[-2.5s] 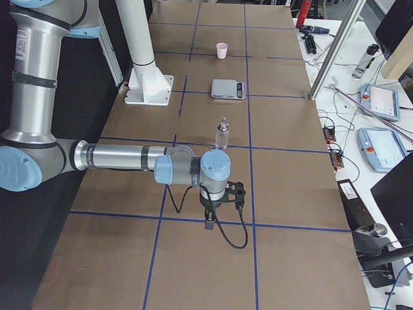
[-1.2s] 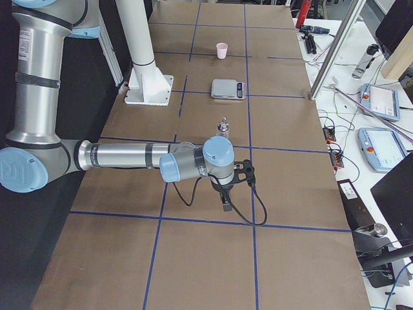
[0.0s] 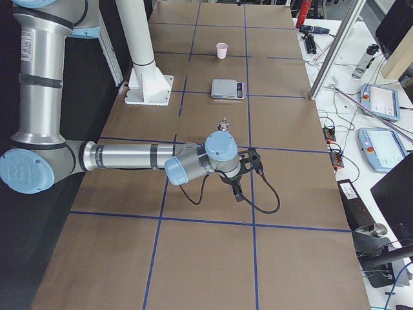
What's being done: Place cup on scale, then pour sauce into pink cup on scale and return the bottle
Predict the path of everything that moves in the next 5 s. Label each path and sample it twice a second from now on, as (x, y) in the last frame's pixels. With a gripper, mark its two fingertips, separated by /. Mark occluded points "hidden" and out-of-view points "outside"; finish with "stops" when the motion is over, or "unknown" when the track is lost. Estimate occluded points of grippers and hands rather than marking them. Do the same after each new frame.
pink cup: (222, 50) (222, 50) (222, 50) (222, 51) (221, 51) (222, 52) (226, 63) (226, 70) (226, 78) stops
robot's left gripper: (243, 4)/(239, 8) (232, 24)/(232, 26) (226, 37)/(226, 40) (222, 42)/(222, 45) (221, 45)/(221, 46) (222, 46)/(222, 46) (227, 56)/(227, 56) (225, 68)/(225, 69) (226, 72)/(226, 72) (227, 72)/(227, 74) (229, 63)/(228, 70)

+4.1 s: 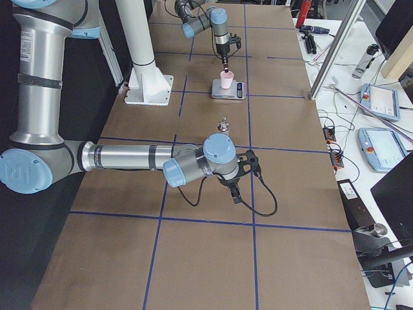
robot's left gripper: (226, 72)/(226, 73) (226, 71)/(227, 75) (230, 58)/(229, 65) (241, 28)/(237, 36) outside/(245, 1) outside stops
robot's right gripper: (230, 177)/(237, 198) (230, 176)/(238, 197) (231, 172)/(239, 193) (233, 142)/(237, 162) (226, 108)/(227, 126) (218, 98)/(218, 113) (212, 108)/(212, 121) (212, 120)/(211, 133) (216, 126)/(216, 140) (217, 130)/(217, 143) (219, 129)/(219, 142)

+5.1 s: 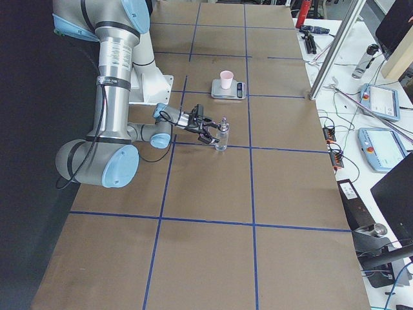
clear glass sauce bottle: (222, 136) (222, 136) (222, 135) (223, 134) (226, 124) (230, 114) (234, 104) (238, 97) (238, 94) (237, 91) (237, 89)
robot's right gripper: (219, 129)/(219, 142) (222, 127)/(222, 139) (225, 127)/(224, 140) (227, 127)/(227, 136) (229, 120)/(230, 128) (232, 108)/(233, 116) (238, 99)/(239, 106) (240, 91)/(243, 95) (240, 84)/(243, 83) (239, 87)/(242, 83) (237, 87)/(240, 80)

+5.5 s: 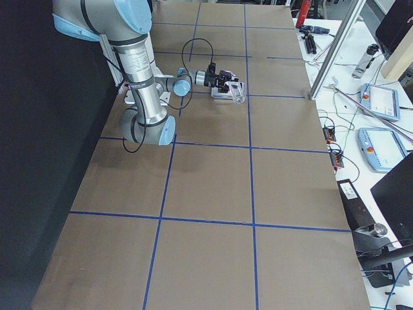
clear glass sauce bottle: (236, 90) (235, 89) (235, 87) (234, 87) (234, 86) (234, 86) (233, 85) (231, 83) (229, 81) (228, 78) (230, 83)
robot's right gripper: (237, 89)/(238, 81) (236, 88)/(237, 79) (235, 87)/(236, 78) (235, 87)/(236, 78) (235, 87)/(236, 78) (235, 87)/(236, 78) (235, 87)/(236, 78) (234, 84)/(235, 77) (231, 82)/(233, 80) (230, 70)/(232, 74) (234, 74)/(235, 81)

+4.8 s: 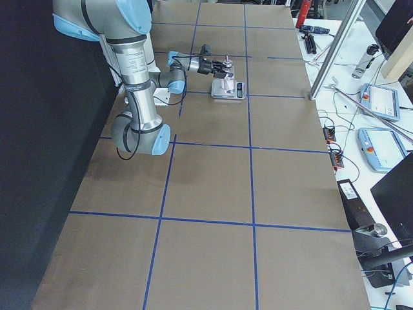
clear glass sauce bottle: (228, 76) (232, 93) (232, 105) (231, 115) (229, 123) (228, 125) (228, 127) stops
robot's right gripper: (231, 70)/(233, 76) (237, 84)/(238, 92) (236, 102)/(236, 110) (235, 109)/(234, 117) (234, 117)/(233, 125) (233, 119)/(232, 127) (232, 121)/(232, 130) (232, 122)/(232, 130) (232, 122)/(231, 131) (230, 120)/(230, 132) (229, 120)/(229, 131)

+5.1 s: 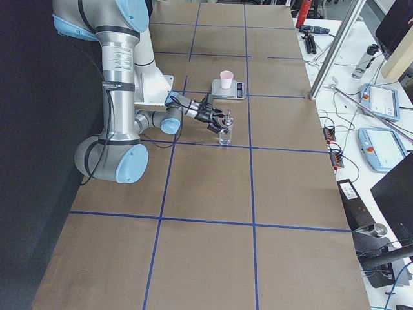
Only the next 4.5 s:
robot's right gripper: (229, 120)/(228, 132) (225, 119)/(224, 131) (219, 119)/(218, 131) (214, 129)/(213, 142) (216, 135)/(216, 148) (229, 147)/(230, 155) (242, 166)/(246, 168) (258, 178)/(269, 175) (264, 197)/(278, 205) (254, 224)/(264, 242)

